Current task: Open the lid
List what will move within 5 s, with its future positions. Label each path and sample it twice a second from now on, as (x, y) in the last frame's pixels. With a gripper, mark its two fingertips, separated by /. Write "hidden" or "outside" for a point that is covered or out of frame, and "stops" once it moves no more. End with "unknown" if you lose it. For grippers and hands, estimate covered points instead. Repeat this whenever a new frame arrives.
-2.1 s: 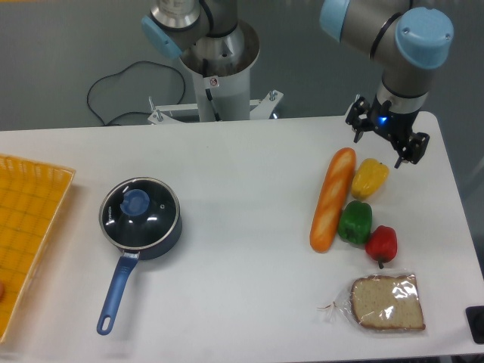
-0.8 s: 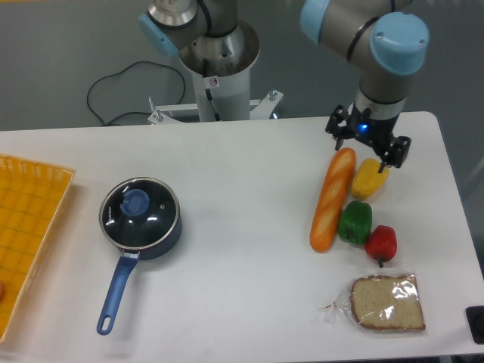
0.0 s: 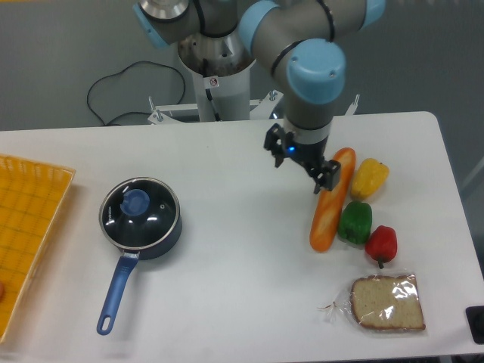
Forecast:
gripper: (316, 189)/(280, 164) (288, 197)/(252, 174) (269, 200)/(232, 177) (241, 200)/(203, 179) (213, 199)/(174, 182) (191, 198)/(151, 181) (176, 198)/(138, 181) (171, 195)/(134, 179) (167, 195)/(129, 180) (163, 202)/(126, 188) (162, 204)/(125, 191)

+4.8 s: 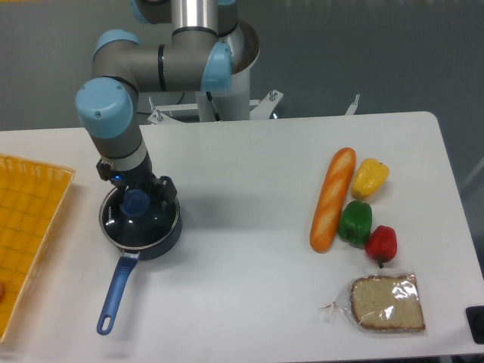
gripper: (162, 203)/(125, 190) (161, 206)/(124, 193) (160, 209)/(122, 196) (160, 211)/(123, 198) (157, 210)/(120, 196) (155, 211)/(119, 197) (150, 210)/(123, 200) (146, 210)/(127, 203) (146, 210)/(128, 204) (145, 212)/(127, 205) (148, 207)/(130, 200)

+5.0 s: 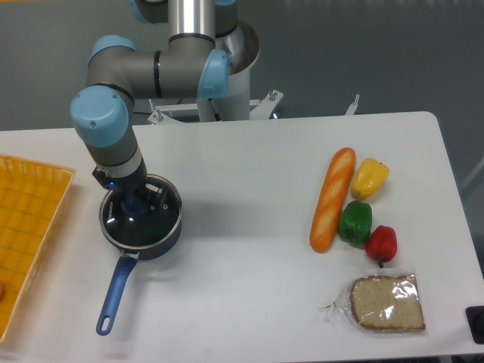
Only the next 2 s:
glass lid with blue knob: (141, 211) (155, 207) (172, 203) (198, 200) (222, 198)
gripper: (148, 207)/(130, 200) (159, 202)/(141, 195) (180, 199)/(162, 191) (209, 195)/(191, 186) (233, 194)/(215, 184)

